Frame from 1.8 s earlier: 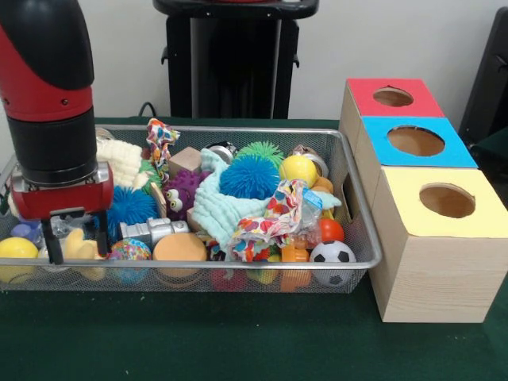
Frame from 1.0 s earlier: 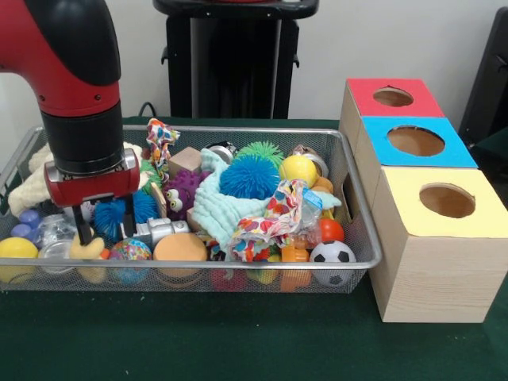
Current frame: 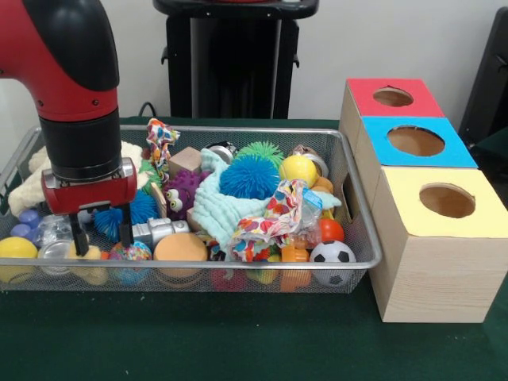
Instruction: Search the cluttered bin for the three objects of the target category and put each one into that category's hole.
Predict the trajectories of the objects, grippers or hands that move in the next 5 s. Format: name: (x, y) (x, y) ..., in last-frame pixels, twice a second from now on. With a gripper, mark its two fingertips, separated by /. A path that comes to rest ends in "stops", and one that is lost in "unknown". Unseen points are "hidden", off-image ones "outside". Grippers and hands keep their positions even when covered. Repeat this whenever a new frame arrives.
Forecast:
yellow plush duck: (87, 263) (87, 263) (86, 263) (83, 261) (82, 258) (84, 260) (86, 261) (85, 260) (86, 254) (87, 240) (91, 229)
globe ball: (130, 263) (130, 263) (130, 263) (129, 261) (129, 260) (129, 260) (129, 260) (129, 260) (130, 258) (130, 254) (131, 249)
gripper: (119, 250)/(86, 257) (118, 250)/(86, 257) (117, 250)/(84, 257) (108, 249)/(76, 256) (86, 250)/(52, 256) (90, 254)/(62, 259) (73, 256)/(73, 256) (71, 256)/(71, 256) (75, 249)/(75, 249) (78, 234)/(78, 234) (84, 220)/(84, 220)

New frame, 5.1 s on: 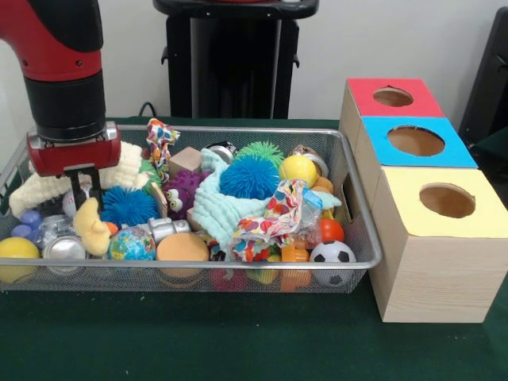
yellow plush duck: (92, 227) (111, 211) (146, 190) (192, 172) (223, 156) (247, 144) (283, 132) (317, 117) (344, 108) (388, 95) (410, 89)
globe ball: (132, 248) (138, 243) (149, 231) (167, 234) (194, 239) stops
gripper: (86, 217)/(86, 217) (111, 200)/(111, 200) (144, 181)/(144, 181) (181, 164)/(181, 164) (209, 146)/(209, 146) (234, 133)/(234, 133) (267, 122)/(267, 122) (300, 106)/(300, 106) (329, 96)/(329, 96) (369, 84)/(369, 84) (396, 78)/(396, 78)

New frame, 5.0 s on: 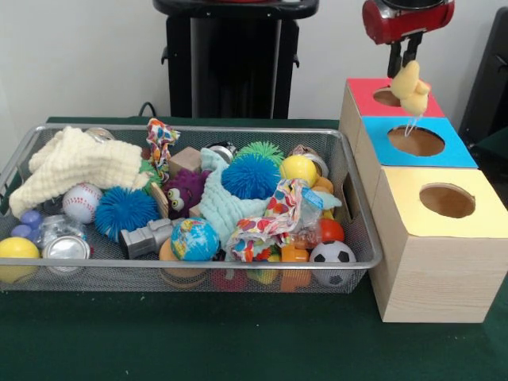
yellow plush duck: (410, 89) (408, 97) (405, 102) (411, 101) (420, 101) (418, 94) (395, 74) (376, 67) (379, 68) (383, 65) (388, 62)
gripper: (396, 78)/(396, 78) (396, 86)/(396, 86) (393, 94)/(393, 94) (400, 95)/(400, 95) (410, 95)/(410, 95) (408, 86)/(408, 86) (386, 68)/(386, 68) (365, 58)/(365, 58) (367, 61)/(367, 61) (376, 60)/(376, 60) (379, 59)/(379, 59)

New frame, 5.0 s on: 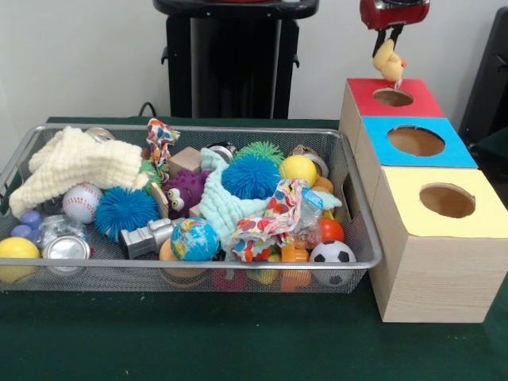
yellow plush duck: (388, 62) (388, 64) (389, 65) (395, 68) (405, 74) (415, 84) (411, 93) (407, 98) (404, 97) (405, 97) (395, 97)
gripper: (379, 59)/(379, 59) (379, 64)/(379, 64) (382, 64)/(378, 65) (394, 64)/(373, 67) (404, 69)/(382, 72) (417, 77)/(395, 80) (418, 89)/(394, 91) (406, 101)/(381, 103) (406, 102)/(380, 103) (407, 102)/(381, 103) (411, 87)/(387, 88)

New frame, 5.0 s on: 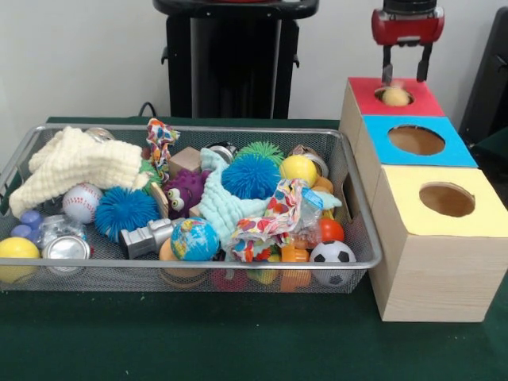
gripper: (411, 87)/(387, 88) (410, 10)/(387, 12) (403, 3)/(378, 4) (357, 88)/(332, 86) (355, 92)/(330, 90) (355, 93)/(330, 92) (355, 94)/(331, 93) (355, 94)/(330, 93) (355, 93)/(331, 93) (358, 91)/(333, 91) (384, 82)/(358, 82)

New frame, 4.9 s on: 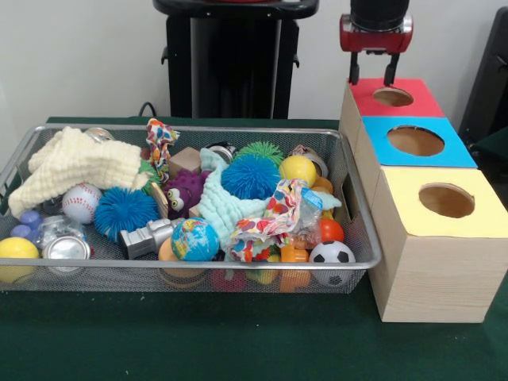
gripper: (379, 85)/(354, 85) (399, 71)/(373, 72) (405, 84)/(379, 84) (409, 91)/(382, 91) (402, 98)/(376, 98) (390, 106)/(363, 108) stops

